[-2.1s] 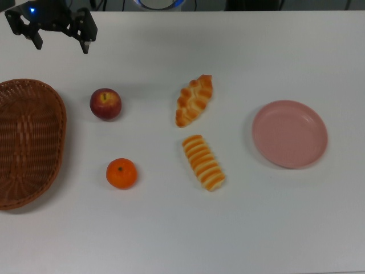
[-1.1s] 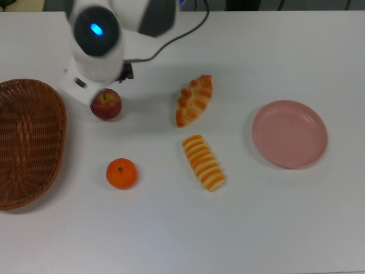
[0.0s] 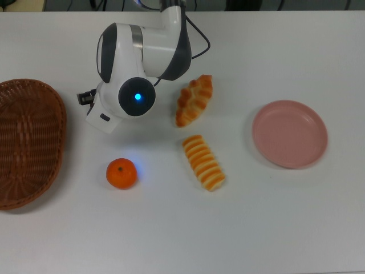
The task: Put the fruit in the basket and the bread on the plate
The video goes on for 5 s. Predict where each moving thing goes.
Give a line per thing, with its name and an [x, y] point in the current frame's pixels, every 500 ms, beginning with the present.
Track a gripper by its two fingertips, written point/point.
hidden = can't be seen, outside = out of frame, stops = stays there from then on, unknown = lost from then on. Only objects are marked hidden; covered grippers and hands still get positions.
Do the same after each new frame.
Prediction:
red apple: hidden [98, 107] [38, 110] [16, 128] [19, 143] [29, 139] [35, 149] stops
striped bread roll: [204, 163] [204, 163] [204, 163] [204, 163] [204, 163] [204, 163] [204, 162] [206, 161] [206, 162] [204, 160] [252, 144]
gripper: [88, 96]/[114, 91] [86, 99]/[113, 95] [9, 96]/[42, 100] [6, 112]/[36, 115] outside/[34, 111] [95, 125]/[135, 121] [168, 149]/[202, 140] [184, 163]/[210, 155] [192, 162]/[202, 159] [191, 161]/[192, 161] [228, 150]/[228, 149]

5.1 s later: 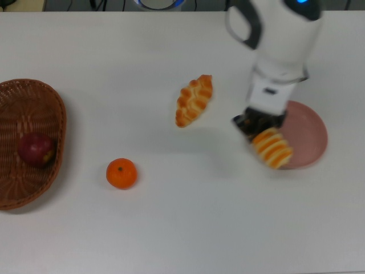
striped bread roll: [265, 140] [299, 117] stops
orange: [121, 174] [121, 174] [121, 174] [121, 174] [121, 174] [121, 174] [120, 174] [119, 175] [121, 177] [85, 173] [27, 155]
gripper: [250, 142]/[251, 142] [292, 111]/[293, 111] [284, 118]/[292, 114] [258, 86]/[281, 79] [147, 93]/[184, 95] [119, 152]/[155, 154] [97, 160]/[133, 163] [97, 163]/[132, 165] [104, 170]/[132, 171] [88, 171]/[117, 175] outside/[11, 145]

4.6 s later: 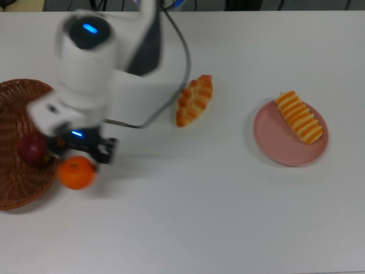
orange: [76, 172] [14, 150] [1, 142] stops
golden croissant: [194, 100] [194, 100] [194, 100] [194, 100] [194, 100] [194, 100] [194, 100] [193, 100] [193, 101] [204, 104] [250, 115]
gripper: [66, 164]/[96, 171] outside/[6, 143] outside outside/[5, 143] [79, 132]/[117, 139] [165, 112]/[198, 111] [188, 105]/[219, 101] [184, 106]/[211, 101] [187, 105]/[202, 104] [195, 108]/[201, 108] [253, 126]/[260, 125]

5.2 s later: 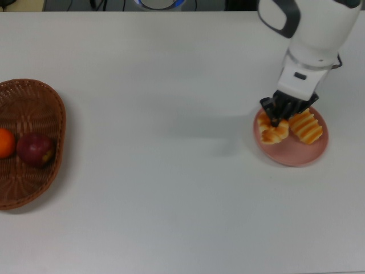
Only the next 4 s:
golden croissant: [278, 122] [274, 128] [259, 122] stops
gripper: [275, 125]/[282, 124] [270, 125]/[291, 121] [252, 115]/[290, 111] [165, 74]/[208, 73] [84, 54]/[127, 57] [52, 48]/[94, 54] [44, 45]/[86, 52] [41, 46]/[83, 54] [44, 48]/[86, 56]

